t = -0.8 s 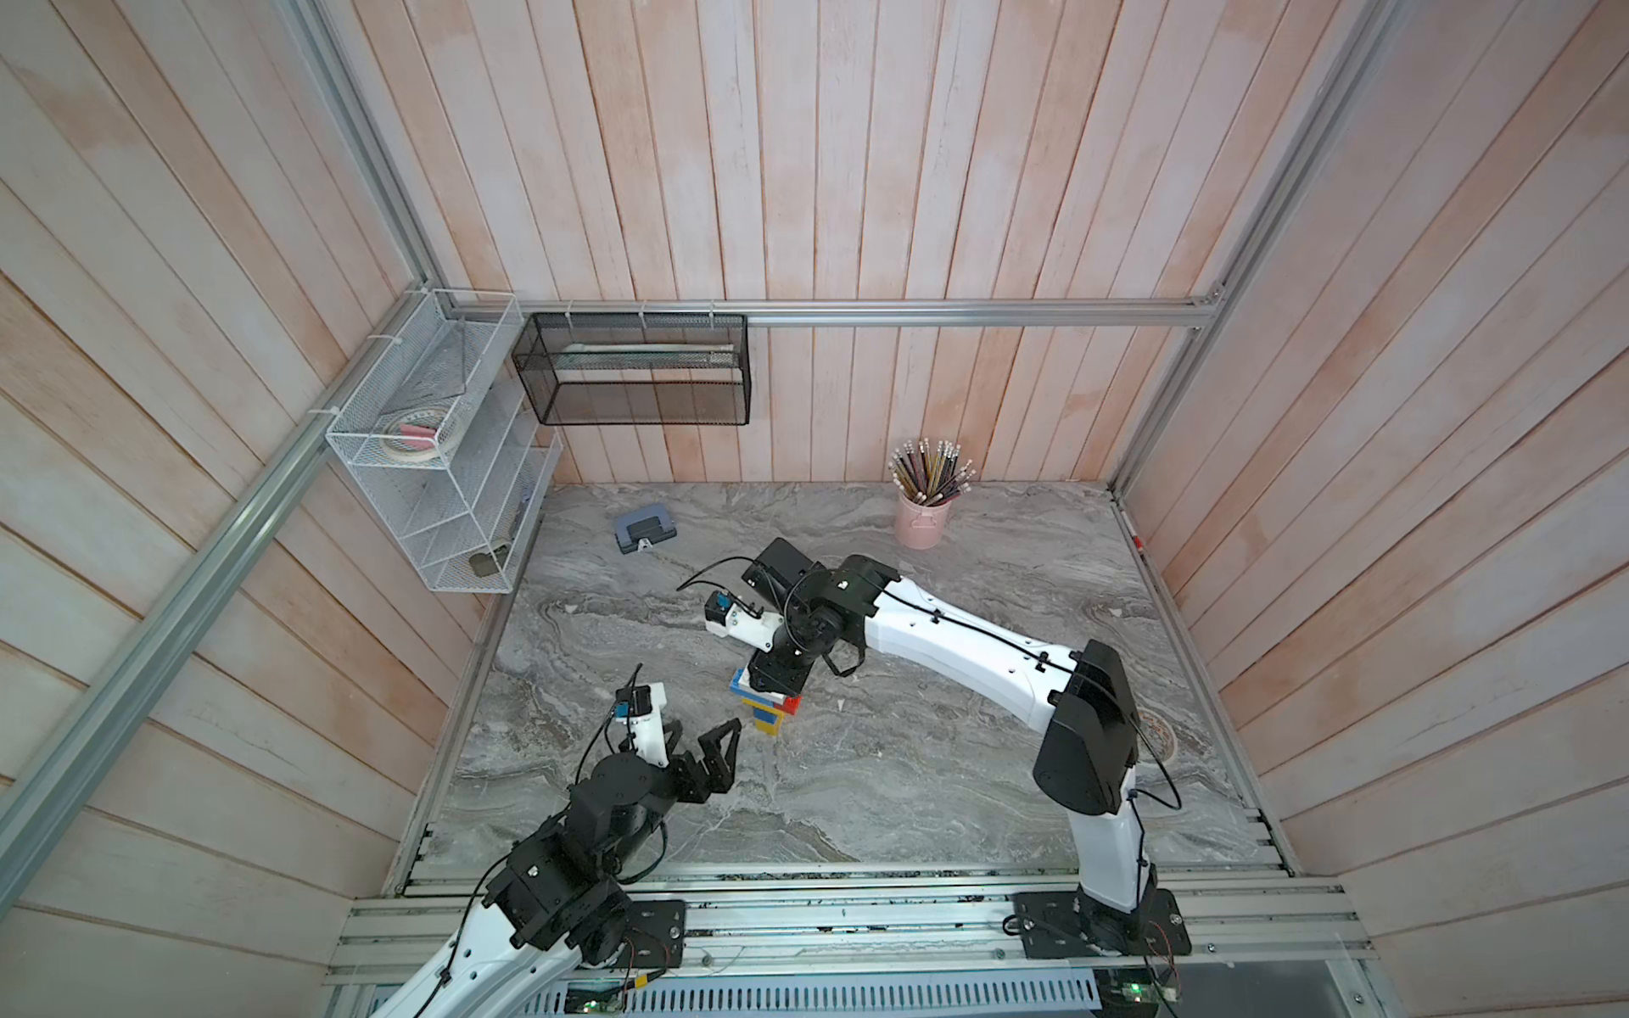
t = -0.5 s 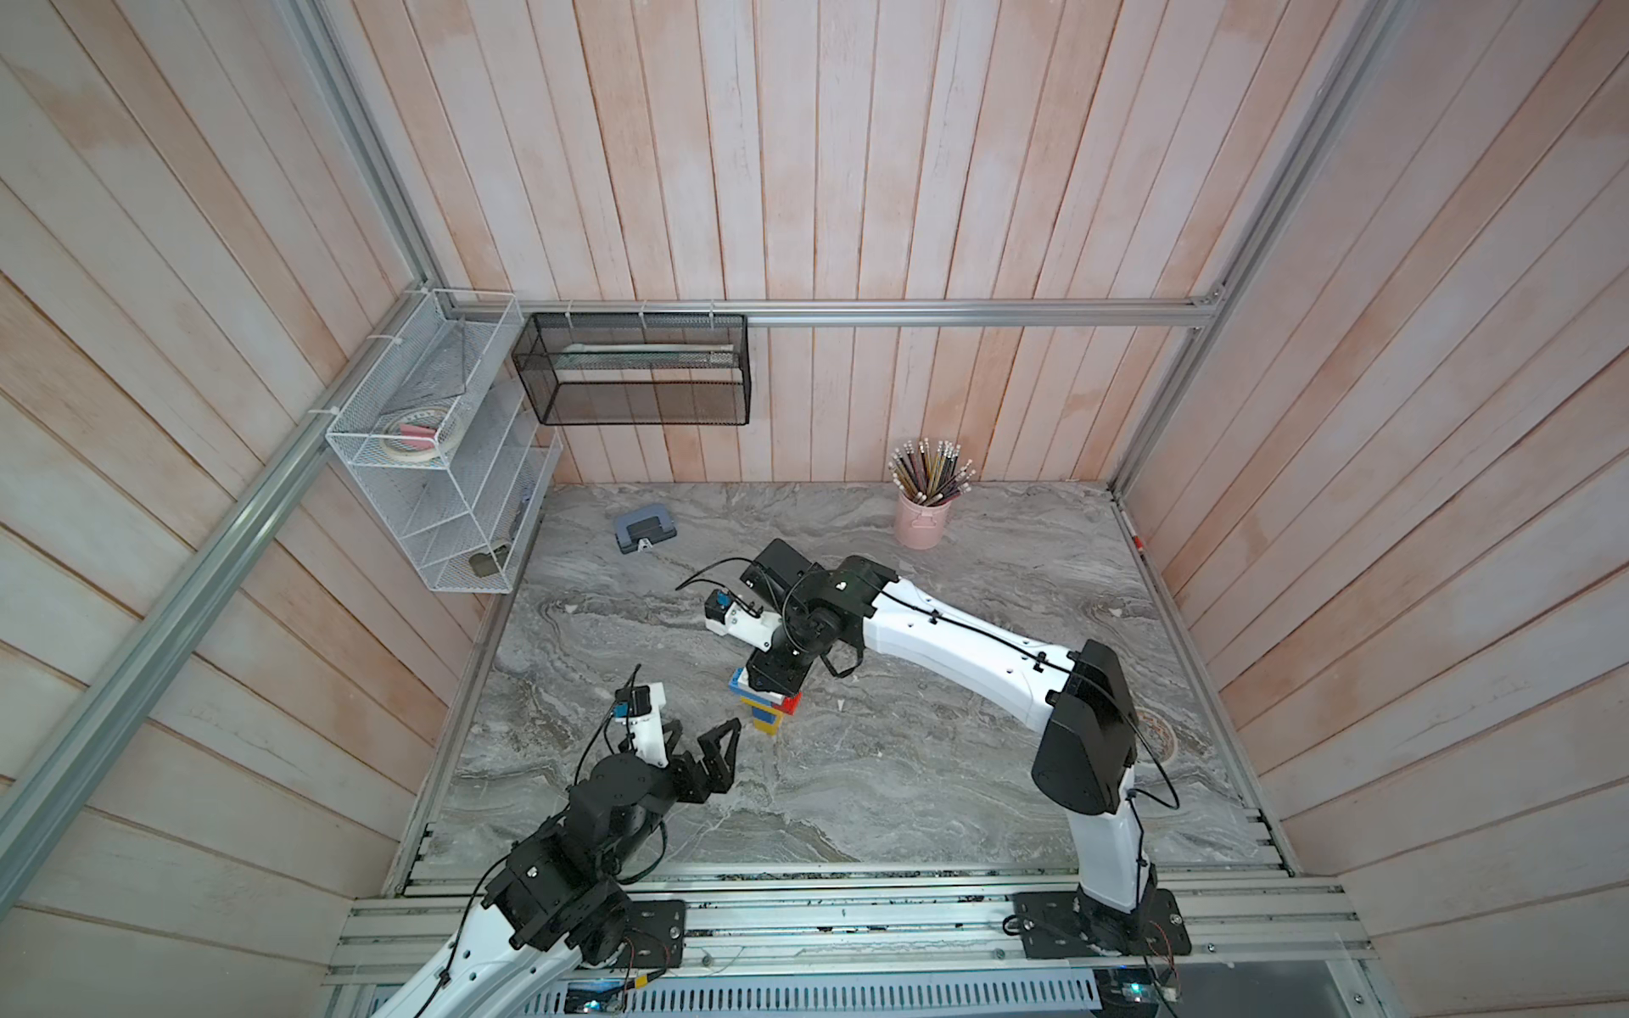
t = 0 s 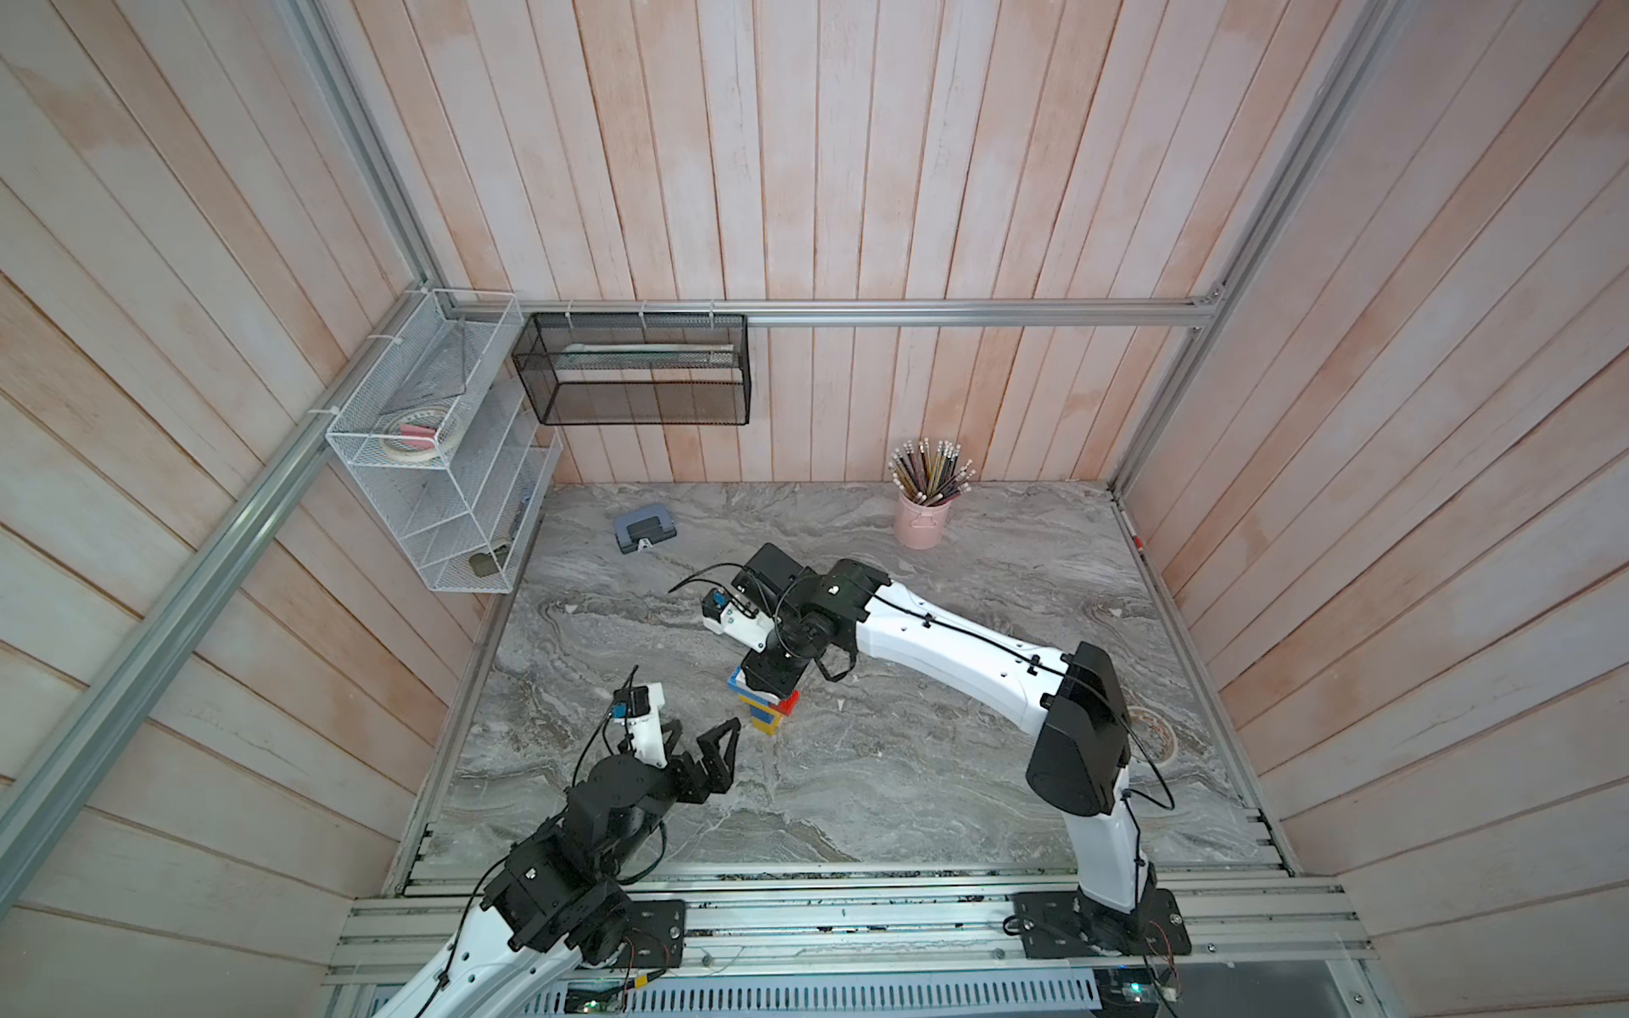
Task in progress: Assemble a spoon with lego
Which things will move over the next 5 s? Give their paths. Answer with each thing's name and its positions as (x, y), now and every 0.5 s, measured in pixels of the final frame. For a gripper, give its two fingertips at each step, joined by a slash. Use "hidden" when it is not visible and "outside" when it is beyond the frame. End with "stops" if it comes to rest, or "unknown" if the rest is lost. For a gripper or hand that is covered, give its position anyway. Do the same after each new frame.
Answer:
multicolored lego spoon: (764, 697) (766, 697) (766, 697) (766, 697) (766, 699) (762, 700) (775, 688) (807, 667) (821, 655) (811, 664) (809, 674)
robot's right gripper: (752, 689)/(764, 671) (749, 684)/(762, 667) (750, 684)/(764, 666) (753, 690)/(769, 668) (750, 693)/(766, 671) (751, 696)/(764, 679) (756, 687)/(769, 671) (817, 653)/(831, 645) (847, 644)/(853, 645) (837, 654)/(839, 662) (835, 667)/(836, 680)

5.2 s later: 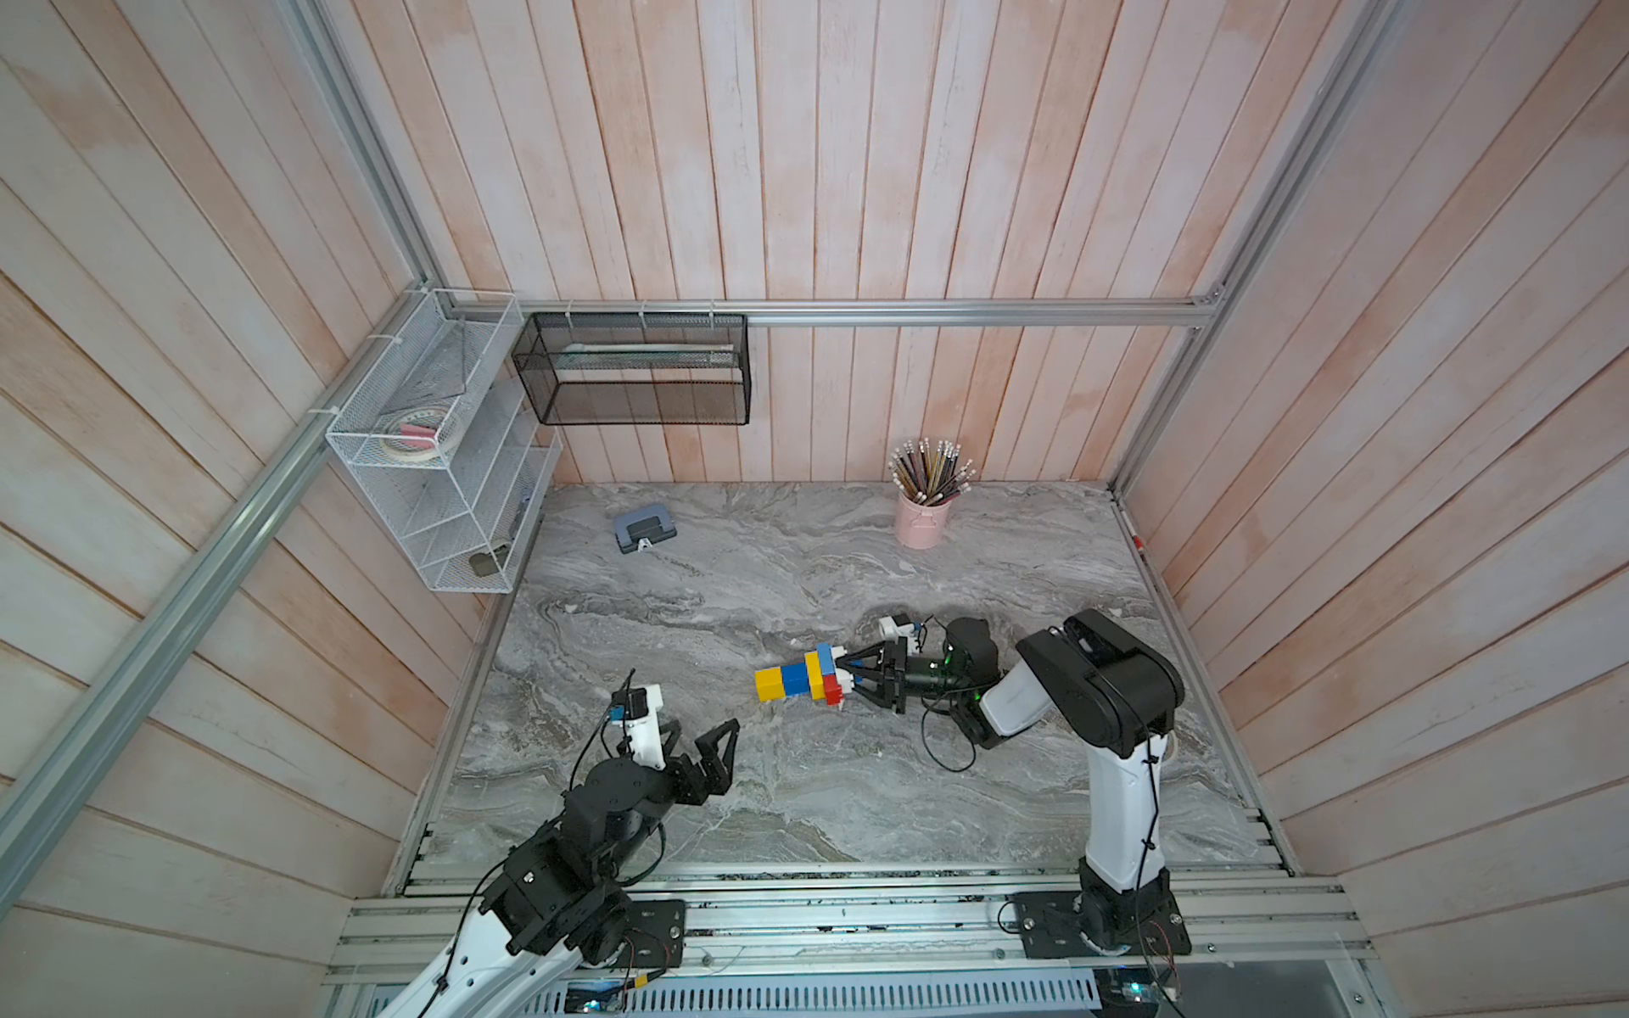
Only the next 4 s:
multicolored lego spoon: (809, 677) (812, 685) (829, 695) (851, 687) stops
robot's left gripper: (681, 724)/(736, 725) (681, 724)/(736, 724) (680, 723)/(735, 724) (679, 724)/(734, 724) (683, 723)/(742, 721) (577, 671)/(642, 648) (575, 630)/(639, 617) stops
robot's right gripper: (836, 665)/(838, 679) (839, 674)/(841, 691) (845, 669)/(853, 705) (860, 662)/(896, 691) (909, 674)/(962, 691) (1009, 630)/(1074, 639) (1050, 628)/(1116, 641) (1061, 614)/(1126, 630) (1061, 614)/(1126, 630)

